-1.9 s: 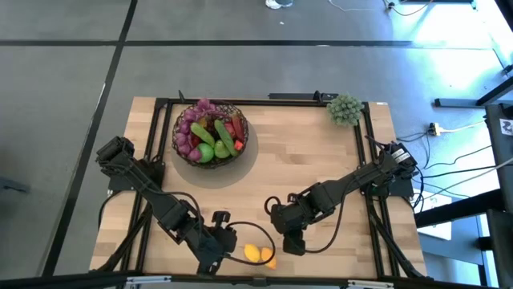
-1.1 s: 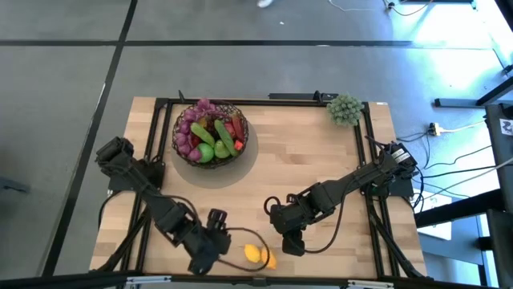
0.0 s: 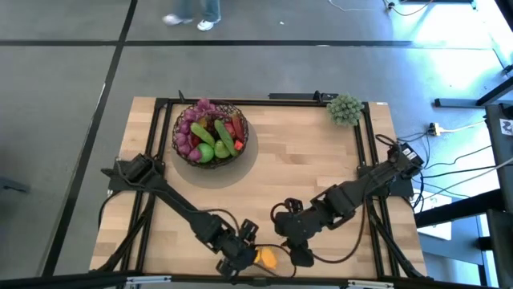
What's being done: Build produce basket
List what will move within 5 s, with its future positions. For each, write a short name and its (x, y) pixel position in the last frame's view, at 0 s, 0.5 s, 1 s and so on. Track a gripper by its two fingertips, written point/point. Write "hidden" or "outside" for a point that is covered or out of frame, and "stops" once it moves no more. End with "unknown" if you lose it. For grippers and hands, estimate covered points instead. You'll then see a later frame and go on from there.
robot's left gripper: (254, 246)/(246, 260) (259, 247)/(251, 261) (257, 247)/(249, 260) (257, 244)/(252, 259) (258, 242)/(254, 256) (256, 242)/(253, 256) (253, 242)/(251, 253) (248, 235)/(247, 245) (249, 221)/(250, 231) (253, 186)/(258, 196) (247, 157)/(254, 165)
robot's right gripper: (282, 245)/(281, 236) (283, 252)/(281, 242) (283, 252)/(281, 242) (283, 252)/(281, 242) (283, 252)/(281, 242) (283, 252)/(282, 242) (283, 252)/(281, 242) (285, 245)/(283, 235) (299, 207)/(299, 196) (300, 200)/(300, 190) (302, 196)/(302, 186)

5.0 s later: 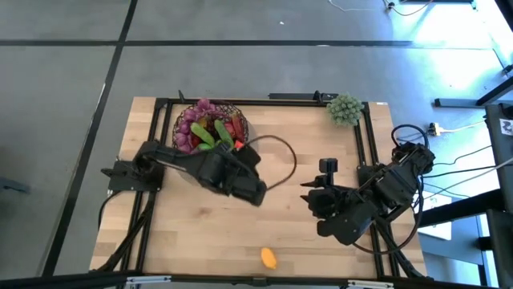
robot's left gripper: (247, 157)/(254, 165) (220, 137)/(228, 144) (217, 140)/(225, 145) (214, 145)/(222, 149) (213, 146)/(222, 151) stops
robot's right gripper: (302, 196)/(302, 186) (298, 183)/(300, 173) (293, 167)/(297, 158) (292, 160)/(295, 151) (291, 158)/(295, 149) (291, 158)/(295, 149) (291, 158)/(295, 149) (291, 157)/(295, 148) (289, 167)/(293, 158) (287, 189)/(289, 179) (285, 192)/(286, 182)

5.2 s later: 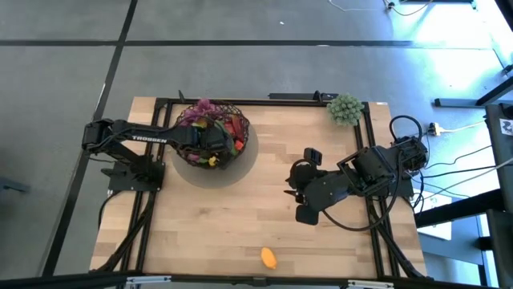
robot's left gripper: (212, 148)/(223, 156) (214, 141)/(224, 150) (229, 164)/(233, 179) (223, 187)/(224, 204) (221, 188)/(222, 206) (221, 189)/(222, 206) (221, 191)/(220, 209) (217, 193)/(215, 210) stops
robot's right gripper: (285, 192)/(286, 182) (285, 192)/(286, 182) (276, 190)/(276, 180) (270, 193)/(271, 182) (282, 207)/(280, 198) (280, 219)/(278, 210) (279, 224)/(279, 216) (277, 260)/(281, 254) (268, 264)/(273, 257) (266, 263)/(274, 256) (258, 258)/(267, 252)

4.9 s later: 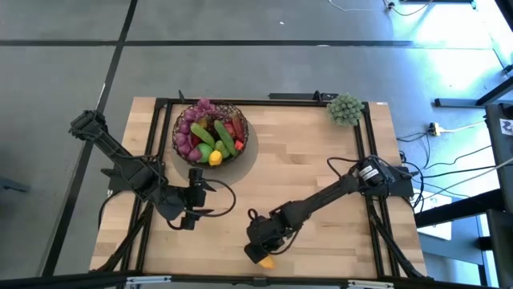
orange mango: (265, 259) (267, 259) (268, 260) (265, 262) (264, 262) (259, 259) (288, 269) (299, 275) (300, 276) (300, 276) hidden
robot's right gripper: (259, 259)/(268, 253) (260, 259)/(269, 252) (261, 261)/(269, 254) (260, 262)/(268, 255) (261, 259)/(265, 255) (258, 254)/(261, 251) (255, 244)/(255, 244) (254, 239)/(254, 239) (262, 235)/(262, 235) (284, 274)/(285, 270) outside

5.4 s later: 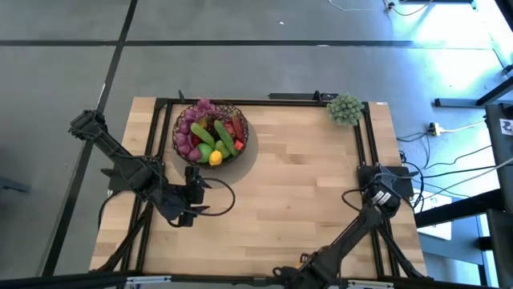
robot's left gripper: (213, 189)/(211, 206) (213, 189)/(211, 206) (213, 189)/(211, 206) (213, 188)/(211, 206) (213, 188)/(211, 205) (212, 189)/(211, 207) (212, 190)/(212, 207) (215, 178)/(218, 195) stops
robot's right gripper: outside (295, 272)/(297, 264) (296, 254)/(297, 246) (284, 239)/(286, 231) (284, 229)/(283, 221) (295, 212)/(293, 204) (304, 208)/(302, 201) (307, 206)/(304, 200) (304, 202)/(302, 196) (301, 203)/(299, 196) (296, 202)/(295, 196)

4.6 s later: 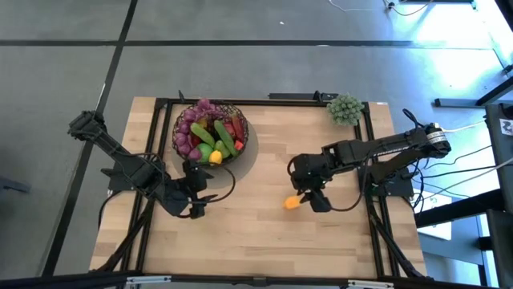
orange mango: (293, 202) (293, 202) (293, 202) (293, 202) (292, 202) (292, 201) (290, 200) (279, 193) (258, 165) (252, 150) (236, 128)
robot's left gripper: (215, 179)/(218, 195) (215, 179)/(218, 195) (215, 179)/(218, 195) (215, 179)/(218, 195) (215, 179)/(218, 195) (215, 179)/(218, 195) (215, 179)/(218, 195) (215, 179)/(218, 195) (215, 179)/(218, 195) (216, 167)/(221, 183) (211, 137)/(222, 150)
robot's right gripper: (301, 203)/(299, 196) (295, 201)/(294, 195) (298, 211)/(293, 195) (296, 208)/(292, 191) (295, 211)/(292, 194) (293, 210)/(292, 195) (292, 208)/(292, 198) (279, 204)/(280, 194) (254, 172)/(257, 162) (249, 159)/(253, 150) (232, 137)/(234, 128)

